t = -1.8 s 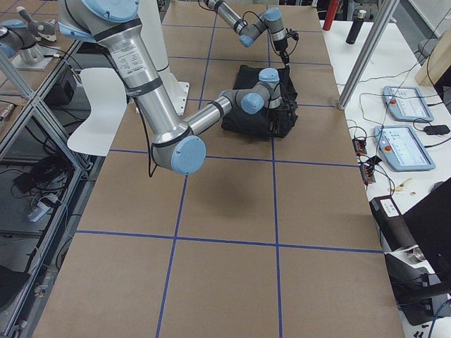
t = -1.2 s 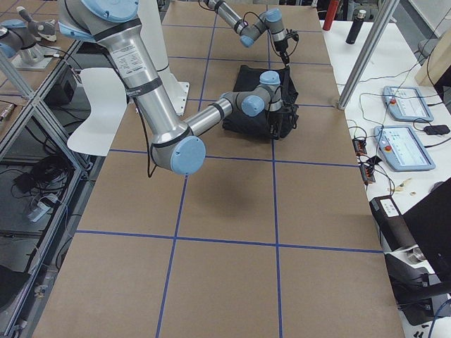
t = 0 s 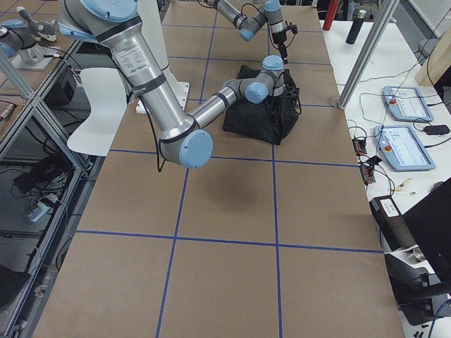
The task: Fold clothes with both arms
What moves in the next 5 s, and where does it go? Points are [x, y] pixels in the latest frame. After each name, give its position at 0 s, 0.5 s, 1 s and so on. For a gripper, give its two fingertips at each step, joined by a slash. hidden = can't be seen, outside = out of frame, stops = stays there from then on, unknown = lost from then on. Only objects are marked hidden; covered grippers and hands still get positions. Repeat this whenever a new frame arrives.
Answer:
black garment: [262, 106] [262, 106] [261, 106] [261, 106] [261, 106] [261, 106] [270, 102] [279, 98] [285, 95] stops
robot's left gripper: [284, 60]/[285, 64] [270, 61]/[271, 65] [250, 62]/[249, 65] [242, 66]/[241, 69] [241, 69]/[240, 70] [243, 68]/[243, 68] [264, 62]/[264, 62] [295, 61]/[295, 61] [308, 62]/[308, 62] [317, 44]/[314, 50] [311, 38]/[306, 45]

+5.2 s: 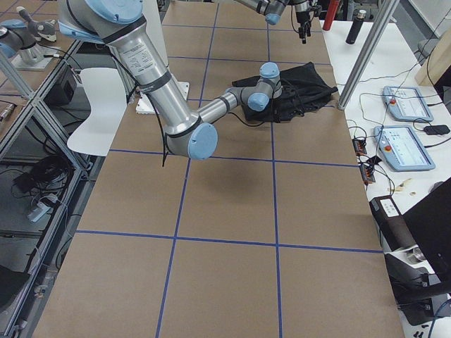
black garment: [286, 94] [286, 94] [286, 94] [286, 94] [286, 94] [284, 94] [278, 95] [271, 96] [263, 98] [255, 101] [251, 102]
robot's left gripper: [309, 38]/[304, 44] [305, 36]/[300, 42] [302, 35]/[297, 41] [300, 34]/[295, 40] [300, 34]/[295, 40] [300, 34]/[295, 40] [300, 34]/[295, 40] [299, 35]/[294, 41] [298, 38]/[293, 43] [296, 39]/[292, 45] [292, 41]/[288, 46]
robot's right gripper: [278, 109]/[278, 122] [277, 108]/[277, 121] [272, 108]/[271, 120] [266, 111]/[266, 122] [265, 113]/[264, 121] [264, 116]/[264, 117] [258, 115]/[258, 115] [239, 101]/[239, 102] [222, 97]/[221, 98] [214, 105]/[214, 106] [216, 103]/[216, 107]

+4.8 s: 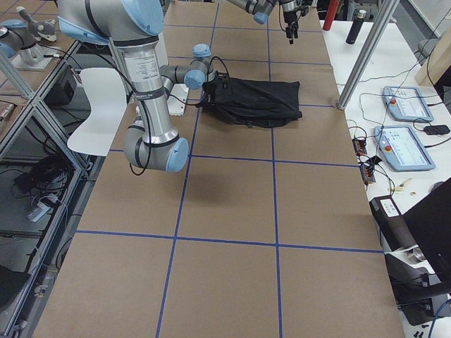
robot's right gripper: [214, 106]/[214, 107] [218, 95]/[217, 105] [208, 97]/[212, 105] [203, 105]/[207, 109] [203, 108]/[206, 111] [203, 109]/[206, 111] [204, 110]/[206, 111] [206, 109]/[206, 109] [204, 112]/[204, 112] [193, 115]/[193, 115] [197, 112]/[198, 115]

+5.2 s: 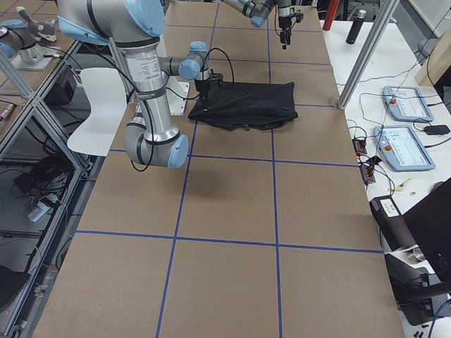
robot's left gripper: [288, 46]/[284, 50] [270, 53]/[267, 55] [239, 64]/[238, 65] [212, 73]/[214, 73] [207, 76]/[211, 77] [205, 80]/[208, 81] stops
robot's right gripper: [205, 107]/[205, 114] [216, 96]/[214, 106] [217, 98]/[210, 111] [215, 103]/[206, 116] [216, 101]/[206, 114] [214, 101]/[204, 114] [213, 100]/[204, 113] [212, 100]/[203, 113] [212, 100]/[202, 113] [208, 102]/[199, 115] [203, 109]/[195, 121]

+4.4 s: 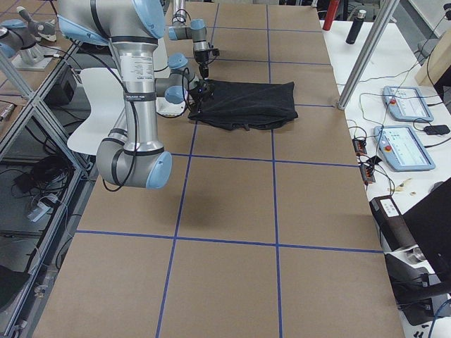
robot's left gripper: [206, 84]/[206, 84] [205, 83]/[206, 83] [205, 83]/[206, 83] [205, 83]/[205, 83] [205, 83]/[205, 83] [205, 83]/[205, 83] [205, 83]/[205, 83] [205, 83]/[205, 83] [204, 81]/[204, 81] [200, 71]/[200, 71] [199, 59]/[199, 59]
robot's right gripper: [210, 101]/[200, 114] [203, 108]/[195, 120] [204, 111]/[197, 124] [209, 109]/[202, 122] [211, 109]/[204, 122] [210, 111]/[204, 123] [209, 114]/[206, 120] [208, 117]/[207, 118] [207, 114]/[207, 115] [199, 108]/[199, 108] [200, 97]/[200, 97]

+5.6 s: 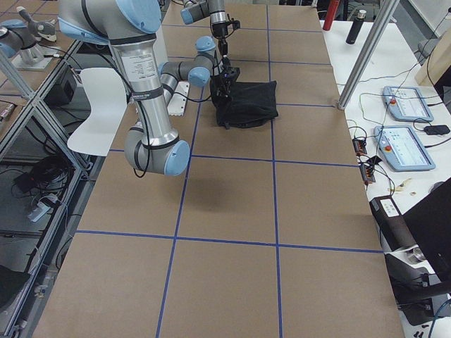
black garment: [242, 100] [247, 101] [251, 102] [254, 102] [254, 102] [254, 103] [255, 103] stops
robot's left gripper: [225, 64]/[225, 64] [248, 68]/[248, 68] [263, 74]/[263, 75] [268, 77]/[268, 77] [272, 69]/[274, 72] [273, 63]/[274, 67] [273, 62]/[274, 67] [272, 61]/[273, 65] [271, 61]/[271, 65] [270, 60]/[270, 64] [270, 52]/[268, 57]
robot's right gripper: [228, 98]/[228, 98] [244, 103]/[243, 103] [254, 109]/[253, 109] [263, 109]/[262, 110] [270, 103]/[267, 108] [256, 86]/[251, 98] [241, 92]/[238, 100] [255, 104]/[255, 104] [281, 107]/[281, 107] [292, 111]/[292, 111] [289, 118]/[289, 128]

